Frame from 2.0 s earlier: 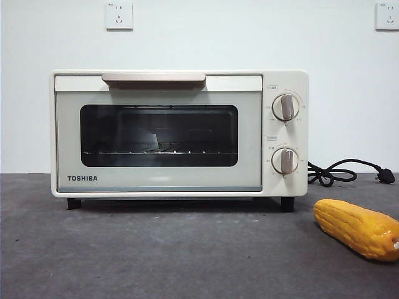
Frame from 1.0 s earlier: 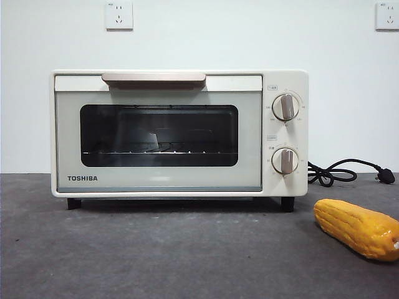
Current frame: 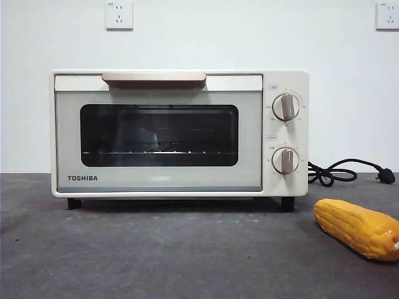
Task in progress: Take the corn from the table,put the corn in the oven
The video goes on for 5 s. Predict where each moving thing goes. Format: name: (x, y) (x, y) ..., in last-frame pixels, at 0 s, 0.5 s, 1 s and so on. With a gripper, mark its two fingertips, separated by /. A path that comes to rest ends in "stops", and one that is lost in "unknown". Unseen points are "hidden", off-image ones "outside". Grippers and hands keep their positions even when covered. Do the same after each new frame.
yellow corn cob: (360, 229) (360, 229) (360, 229) (360, 229) (360, 229) (360, 229) (360, 229) (360, 229) (359, 227) (358, 153) (354, 33)
right gripper: outside outside outside outside (340, 59)/(388, 78) (325, 143)/(375, 144) (327, 188)/(378, 184) (331, 225)/(381, 214) (345, 235)/(374, 223) (345, 159)/(370, 154) (338, 32)/(363, 30)

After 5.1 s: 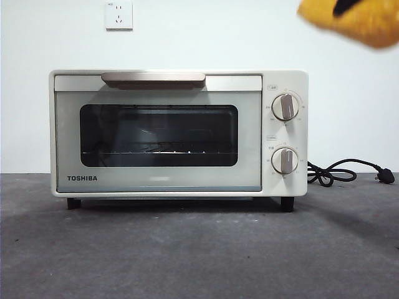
yellow corn cob: (353, 17) hidden hidden hidden hidden hidden hidden hidden (162, 26) (151, 84) (154, 115)
oven door with glass window: (159, 133) (159, 133) (159, 133) (157, 133) (150, 147) (146, 198) (147, 204) stops
left gripper: outside (142, 33)/(146, 30) (147, 71)/(151, 68) (143, 78)/(148, 77) (131, 93)/(136, 90) (138, 73)/(145, 71) outside outside outside outside outside
right gripper: (337, 16)/(362, 14) outside outside outside outside outside outside outside (155, 40)/(174, 20) (149, 99)/(165, 76) (155, 129)/(169, 105)

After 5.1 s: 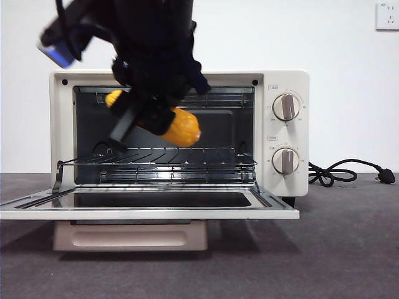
yellow corn cob: (156, 119) (184, 125) (184, 136) (185, 142) stops
oven door with glass window: (147, 204) (147, 204) (147, 204) (147, 204) (147, 204) (147, 204) (147, 204) (147, 204) (147, 204) (147, 204) (148, 195)
left gripper: outside outside outside outside outside outside (73, 19)/(79, 16) (33, 76)/(39, 72) outside outside (11, 213)/(17, 209)
right gripper: (157, 133)/(170, 108) (185, 138)/(196, 115) (179, 146)/(195, 113) (171, 147)/(192, 105) outside outside outside outside outside outside outside

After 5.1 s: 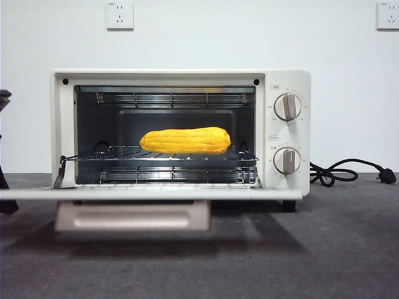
oven door with glass window: (148, 194) (159, 133) stops
left gripper: (11, 213)/(17, 209) (36, 89)/(41, 85) (0, 67)/(2, 64) outside outside outside outside outside outside outside outside

